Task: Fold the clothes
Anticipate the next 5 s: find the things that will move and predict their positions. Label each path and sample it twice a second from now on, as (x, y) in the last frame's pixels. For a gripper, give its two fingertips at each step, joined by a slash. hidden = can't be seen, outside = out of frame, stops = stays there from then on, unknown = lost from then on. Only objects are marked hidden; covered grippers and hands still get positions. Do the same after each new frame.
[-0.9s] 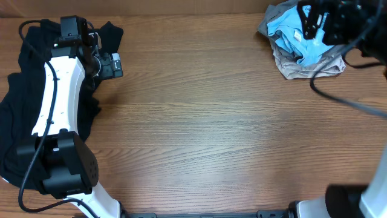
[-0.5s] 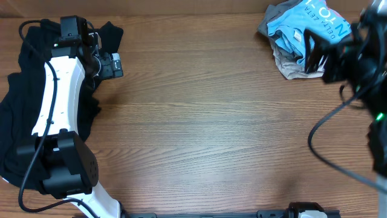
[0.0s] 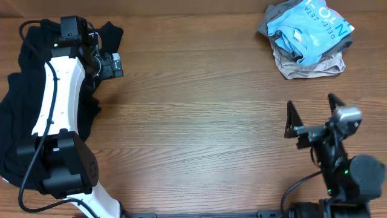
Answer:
robot's left gripper: (91, 78)/(120, 70) (91, 78)/(120, 70) (91, 78)/(120, 70) (91, 78)/(120, 70) (91, 78)/(120, 71) (91, 78)/(120, 70) (91, 78)/(120, 71) (66, 48)/(101, 41) (83, 102)/(116, 95) (95, 124)/(124, 119) (99, 130)/(129, 126)
robot's right gripper: (289, 103)/(328, 97) (280, 118)/(314, 112) (277, 123)/(309, 119) stops

